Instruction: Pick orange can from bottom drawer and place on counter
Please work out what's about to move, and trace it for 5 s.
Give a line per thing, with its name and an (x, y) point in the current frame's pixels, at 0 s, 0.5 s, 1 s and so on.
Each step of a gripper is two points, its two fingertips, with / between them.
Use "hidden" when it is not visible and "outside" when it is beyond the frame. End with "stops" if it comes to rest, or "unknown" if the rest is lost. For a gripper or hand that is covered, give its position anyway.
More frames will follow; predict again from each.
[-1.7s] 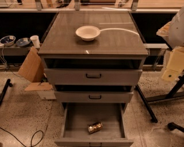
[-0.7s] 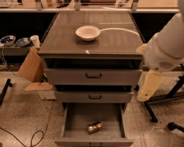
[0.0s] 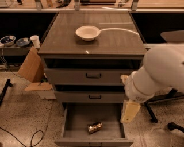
robot gripper with yellow fingers: (124, 122)/(121, 77) (110, 129)/(110, 89) (99, 132)/(101, 98) (92, 134)/(95, 103) (88, 137)/(92, 107) (88, 136)/(93, 110) (89, 135)/(95, 111) (91, 133)/(97, 111) (93, 132)/(99, 111) (94, 133)/(100, 113) (96, 133)/(101, 116)

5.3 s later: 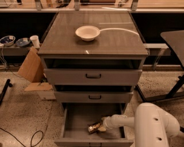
robot gripper with yellow fingers: (99, 129)/(102, 119) (101, 125)/(102, 121) (101, 124)/(102, 121) (101, 124)/(101, 121) (101, 125)/(101, 122) (100, 126)/(100, 122) (97, 126)/(98, 123) (95, 133)/(98, 118) (94, 138)/(98, 115) (92, 137)/(97, 115) (91, 136)/(97, 114)

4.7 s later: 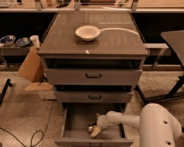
orange can: (95, 127) (95, 127) (96, 127) (96, 127) (97, 127) (98, 127) (103, 125) (109, 123) (113, 121) (115, 118) (118, 110)
robot gripper with yellow fingers: (91, 136)/(97, 114) (91, 136)/(97, 114) (90, 133)/(95, 115) (90, 131)/(93, 118) (89, 130)/(92, 121) (91, 131)/(93, 122) (95, 129)/(97, 120) (100, 127)/(102, 117) (102, 125)/(106, 114) (104, 122)/(108, 110) (105, 114)/(110, 101)

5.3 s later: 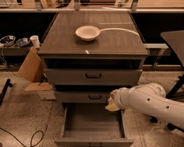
orange can: (120, 103) (121, 86) (122, 71) (120, 58) (117, 46) (110, 40) (105, 39) (105, 40) (106, 40) (108, 41) (110, 41)
robot gripper with yellow fingers: (106, 108)/(111, 94) (106, 93)/(112, 78) (106, 78)/(112, 63) (104, 65)/(110, 49) (100, 55)/(108, 38) (95, 48)/(101, 32) (91, 47)/(97, 32) (92, 47)/(97, 32) (94, 47)/(99, 32) (96, 46)/(102, 29) (97, 48)/(106, 25)

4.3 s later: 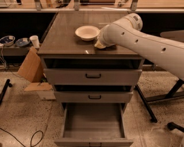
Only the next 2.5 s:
orange can: (108, 40) (109, 41) (111, 42) stops
robot gripper with yellow fingers: (95, 46)/(100, 31) (97, 47)/(104, 26) (98, 49)/(109, 22) (100, 51)/(113, 19) (102, 54)/(116, 20) (104, 55)/(117, 22)

